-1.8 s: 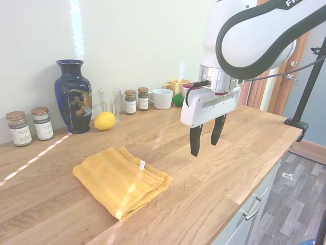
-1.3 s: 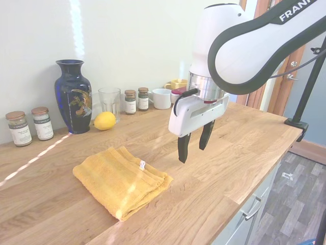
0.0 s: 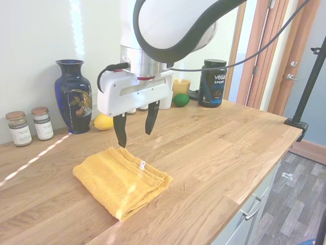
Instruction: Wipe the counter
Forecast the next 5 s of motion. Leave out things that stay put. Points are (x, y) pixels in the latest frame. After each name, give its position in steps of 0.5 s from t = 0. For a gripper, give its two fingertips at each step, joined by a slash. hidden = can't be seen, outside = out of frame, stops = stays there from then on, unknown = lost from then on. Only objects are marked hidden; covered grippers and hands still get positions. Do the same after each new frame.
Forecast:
yellow towel: (121, 181) (121, 181) (121, 181) (121, 181) (121, 181) (121, 180) (132, 174) (146, 166) (160, 158) (182, 145) (199, 137)
robot gripper: (123, 147)/(148, 134) (108, 156)/(134, 143) (93, 165)/(120, 152) (81, 172)/(109, 159) (83, 170)/(106, 160) (88, 166)/(101, 159) (102, 160)/(111, 154) (116, 153)/(124, 148) (131, 146)/(137, 141) (155, 135)/(160, 131) (173, 128)/(178, 124)

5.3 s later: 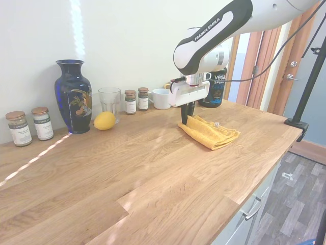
yellow towel: (209, 132) (216, 127) (222, 123) (215, 125) (198, 132) (177, 142) (154, 155) (130, 168) (124, 172) (120, 174) (117, 176)
robot gripper: (184, 124)/(190, 120) (193, 119)/(198, 116) (199, 116)/(204, 113) (192, 118)/(197, 115) (173, 124)/(178, 120) (151, 133)/(157, 129) (125, 145)/(132, 140) (100, 157)/(106, 152) (94, 159)/(101, 154) (88, 161)/(101, 155) (82, 164)/(105, 154)

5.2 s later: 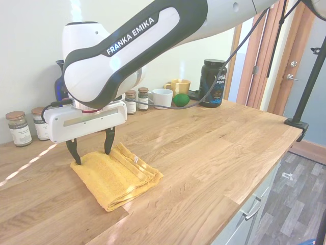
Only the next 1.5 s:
yellow towel: (116, 176) (119, 179) stops
robot gripper: (79, 164)/(107, 154) (83, 166)/(112, 155) (88, 166)/(116, 154) (91, 164)/(119, 152)

